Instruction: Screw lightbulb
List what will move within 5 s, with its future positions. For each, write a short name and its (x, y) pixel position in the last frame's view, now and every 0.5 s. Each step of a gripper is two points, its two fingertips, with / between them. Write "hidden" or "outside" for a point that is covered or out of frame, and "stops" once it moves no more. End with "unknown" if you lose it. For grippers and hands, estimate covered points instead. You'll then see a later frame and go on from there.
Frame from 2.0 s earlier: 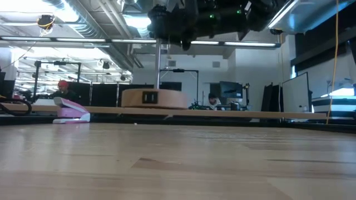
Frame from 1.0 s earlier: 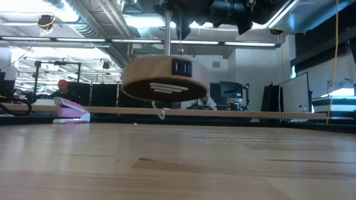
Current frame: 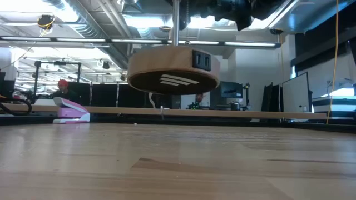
lamp with wooden base and bulb: (175, 32) (174, 56) (167, 78) (166, 82) stops
robot's left gripper: outside outside (177, 10)/outside (180, 2)/outside (178, 2)/outside (178, 2)/outside (178, 3)/outside (177, 3)/outside (177, 5)/outside stops
robot's right gripper: outside (170, 3)/(164, 11) (158, 42)/(155, 48) (170, 30)/(164, 45) (204, 19)/(198, 34) (193, 24)/(197, 30) (201, 31)/(204, 37) (190, 50)/(193, 60) (167, 50)/(175, 58) (158, 49)/(165, 55) (157, 47)/(160, 50)

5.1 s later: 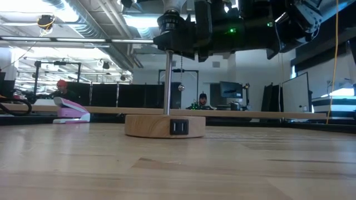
lamp with wooden base and bulb: (167, 82) (198, 51) (228, 19) (209, 22) (192, 35) (185, 64) (183, 74) (182, 75) (182, 76) (184, 73) (189, 55)
robot's left gripper: (176, 6)/outside outside outside outside outside outside outside outside (166, 2)/outside (170, 4)/outside outside
robot's right gripper: (157, 46)/(160, 50) outside/(169, 3) outside outside outside (170, 32)/(172, 37) (168, 44)/(171, 47) (168, 46)/(171, 49) (168, 47)/(171, 50) (168, 47)/(171, 50) (169, 24)/(170, 29)

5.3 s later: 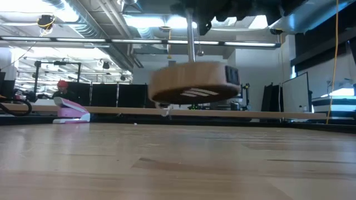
lamp with wooden base and bulb: (192, 44) (215, 25) (251, 12) (223, 20) (192, 36) (181, 46) (181, 48) (182, 49) (183, 48) (192, 33) (231, 6)
robot's right gripper: outside/(173, 5) outside outside outside outside (171, 17)/(174, 22) (170, 18)/(174, 23) (171, 20)/(174, 24) (171, 20)/(174, 24) outside outside

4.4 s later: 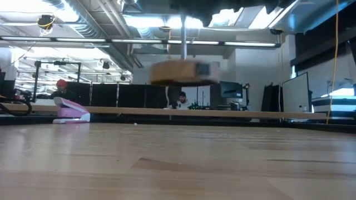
lamp with wooden base and bulb: (184, 39) (224, 11) (233, 11) (213, 22) (206, 42) (201, 60) (198, 67) (199, 66) (199, 63) (232, 34) (238, 22)
robot's left gripper: outside outside outside outside outside outside outside (178, 1)/outside outside outside outside
robot's right gripper: (171, 0)/(172, 7) outside outside outside outside/(190, 0) (183, 33)/(183, 38) (181, 38)/(182, 42) (181, 38)/(182, 43) (182, 29)/(181, 36) outside outside

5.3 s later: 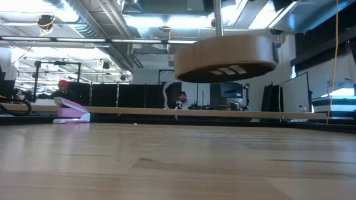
lamp with wooden base and bulb: (221, 21) (214, 45) (207, 70) (204, 80) (205, 81) (206, 80) (206, 72) (213, 53) (238, 32) (240, 31) (231, 20)
robot's left gripper: outside outside outside (188, 0)/outside (192, 15)/(215, 3) (194, 15)/(210, 7) (199, 6)/outside outside outside outside outside
robot's right gripper: outside (198, 8)/(193, 14) (191, 45)/(192, 48) (190, 51)/(193, 54) (190, 52)/(192, 54) (190, 52)/(193, 54) (192, 39)/(192, 44) (199, 12)/(193, 20) outside outside outside

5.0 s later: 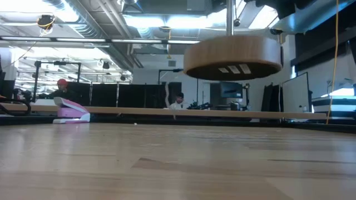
lamp with wooden base and bulb: (231, 20) (219, 47) (203, 66) (202, 70) (202, 71) (205, 59) (249, 23) (248, 10) (235, 20) (213, 54) (209, 67)
robot's left gripper: outside outside outside (189, 0)/outside (192, 5)/outside outside outside outside outside outside (186, 1)/outside
robot's right gripper: outside (208, 4)/(200, 11) (189, 40)/(189, 44) (187, 41)/(188, 46) (187, 42)/(188, 46) (192, 24)/(189, 31) outside outside outside (193, 28)/(193, 33) (191, 41)/(192, 45)

